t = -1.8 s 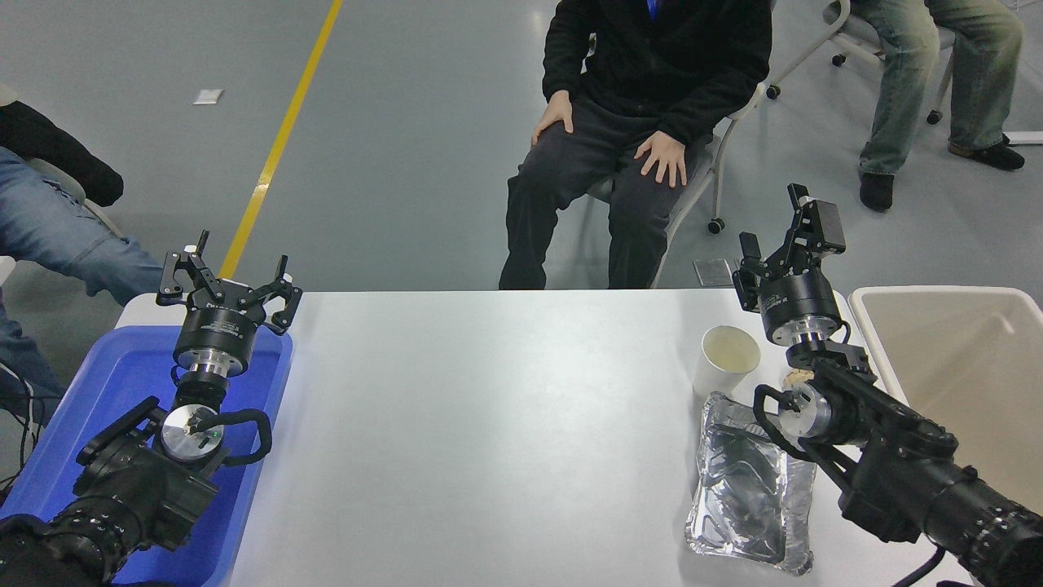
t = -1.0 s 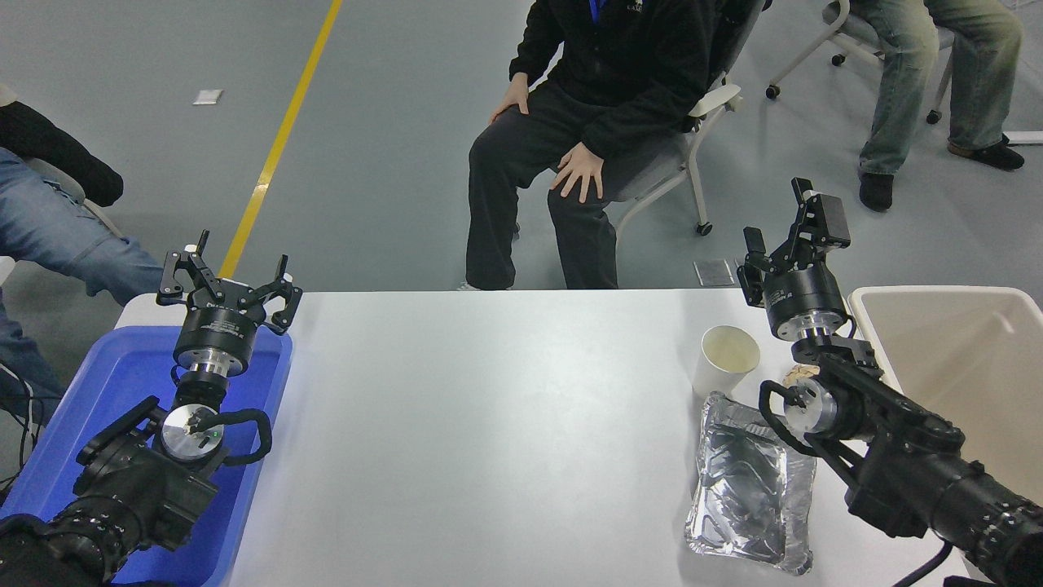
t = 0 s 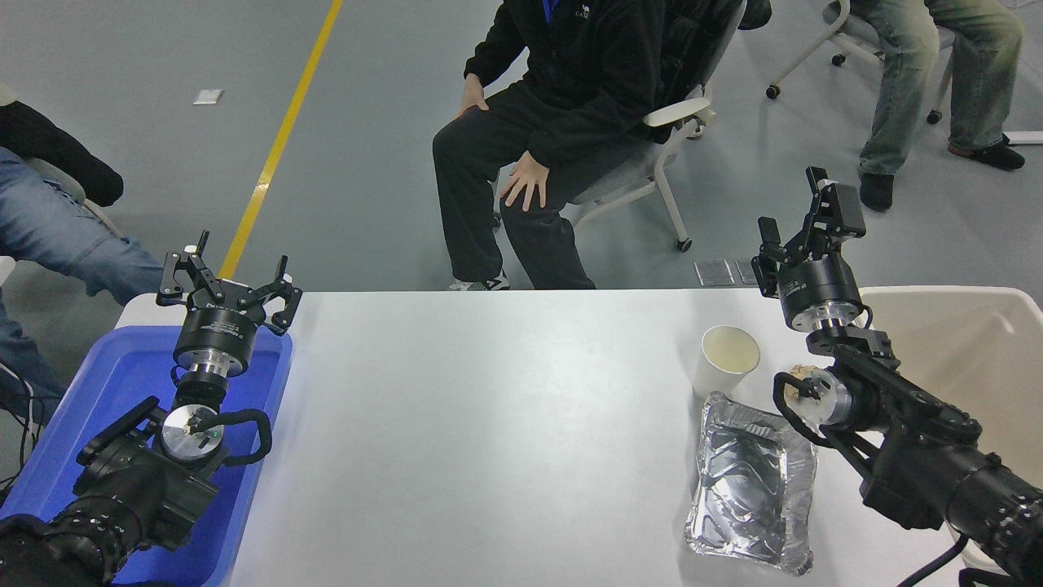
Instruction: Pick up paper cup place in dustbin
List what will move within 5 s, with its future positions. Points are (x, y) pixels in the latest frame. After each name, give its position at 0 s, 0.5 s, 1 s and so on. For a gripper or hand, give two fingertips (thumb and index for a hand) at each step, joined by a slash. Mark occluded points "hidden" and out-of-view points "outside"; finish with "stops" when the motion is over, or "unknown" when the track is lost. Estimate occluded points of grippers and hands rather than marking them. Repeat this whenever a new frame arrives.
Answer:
human hand on the left: (486, 109)/(460, 117) (471, 112)/(453, 121) (466, 113)/(438, 124) (456, 124)/(424, 136) (428, 168)/(415, 176) (407, 183)/(398, 192) (414, 183)/(410, 194) (406, 186)/(404, 197) (381, 159)/(379, 169) (366, 146)/(363, 155) (366, 150)/(361, 160)
human hand on the right: (508, 178)/(500, 197) (497, 184)/(491, 204) (491, 187)/(484, 207) (479, 175)/(473, 198) (448, 115)/(440, 143) (423, 105)/(416, 123) (370, 104)/(379, 124) (352, 98)/(365, 122) (354, 109)/(363, 130) (380, 121)/(387, 140) (409, 132)/(414, 151)
robot's right gripper: (810, 171)/(765, 217) (803, 186)/(761, 233) (784, 208)/(747, 257) (777, 214)/(748, 266) (775, 217)/(754, 270) (781, 219)/(765, 272) (751, 247)/(769, 292) (779, 247)/(821, 280) (819, 211)/(876, 243) (801, 216)/(876, 230) (802, 197)/(888, 195)

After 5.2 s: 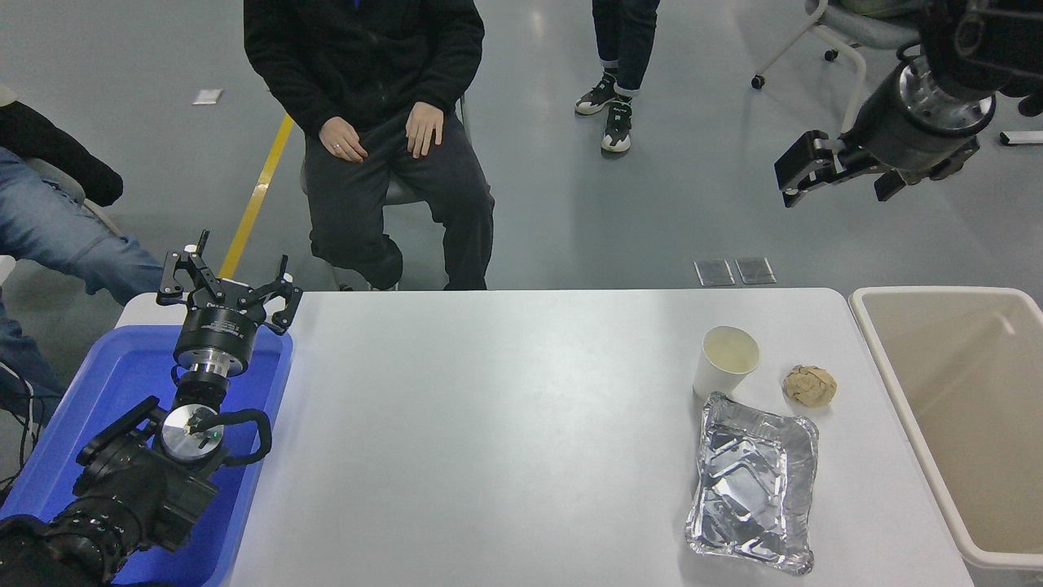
white paper cup: (725, 362) (725, 362) (725, 362) (725, 362) (725, 362) (725, 362) (725, 362) (725, 362) (725, 362) (725, 361) (743, 337)
robot's right gripper: (792, 202)/(877, 197) (775, 247)/(856, 237) (748, 268)/(824, 261) (742, 294)/(817, 296) (737, 303)/(807, 309) (726, 303)/(790, 311) (728, 329)/(790, 335) (733, 348)/(788, 352) (753, 359)/(753, 359) (748, 361)/(748, 361) (772, 337)/(772, 337)

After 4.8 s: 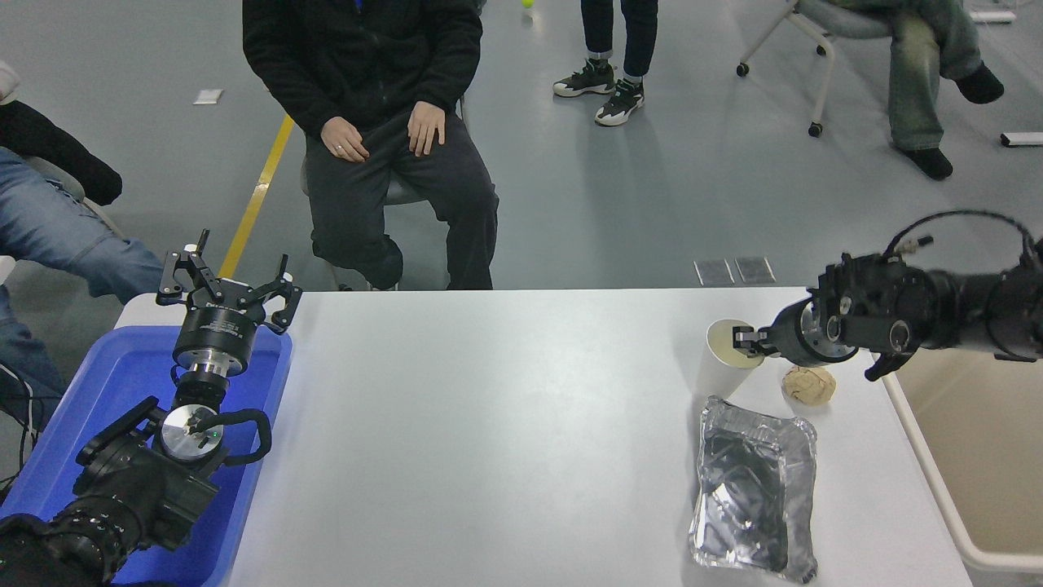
white paper cup: (728, 357) (768, 304) (807, 196) (834, 146) (915, 154) (975, 166) hidden hidden hidden hidden (1033, 400)
human hand on the left: (367, 152)/(362, 161) (367, 152)/(362, 161) (367, 152)/(362, 161) (367, 152)/(362, 161) (364, 150)/(359, 160) (346, 141)/(341, 151) (306, 120)/(301, 129) (296, 92)/(299, 103) (271, 95)/(280, 107) (221, 100)/(234, 116) (175, 103)/(191, 123)
human hand on the right: (406, 134)/(411, 153) (406, 134)/(411, 153) (406, 134)/(411, 153) (406, 134)/(411, 153) (404, 133)/(409, 152) (391, 128)/(398, 147) (353, 118)/(365, 136) (322, 126)/(332, 145) (314, 153)/(329, 172) (292, 169)/(308, 190) (270, 178)/(287, 202)
robot's right gripper: (755, 353)/(755, 353) (797, 299)/(797, 299) (842, 189)/(842, 189) (872, 129)/(872, 129) (947, 139)/(947, 139) outside outside outside outside outside outside

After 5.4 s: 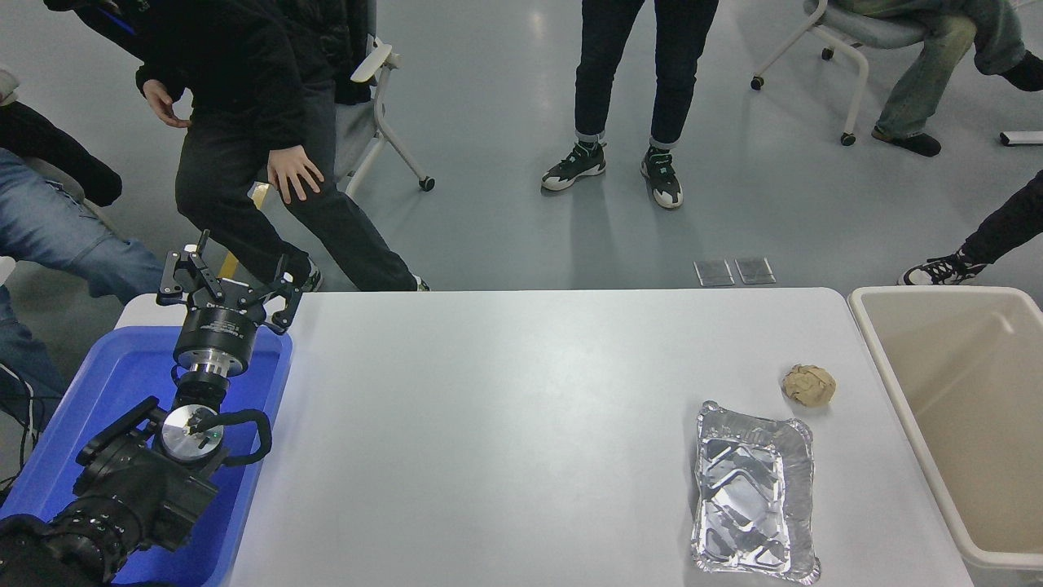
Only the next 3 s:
human hand on the left: (171, 106)/(187, 126) (193, 113)/(204, 134) (201, 132)/(202, 143) (218, 115)/(211, 124) (238, 117)/(221, 126) stops
human hand on the right: (269, 178)/(287, 202) (281, 174)/(299, 195) (293, 165)/(308, 182) (290, 133)/(300, 152) (284, 118)/(290, 141) stops
robot's right gripper: outside outside outside (986, 286)/outside (892, 308)/(971, 326) (817, 288)/(898, 292) (779, 259)/(860, 258)

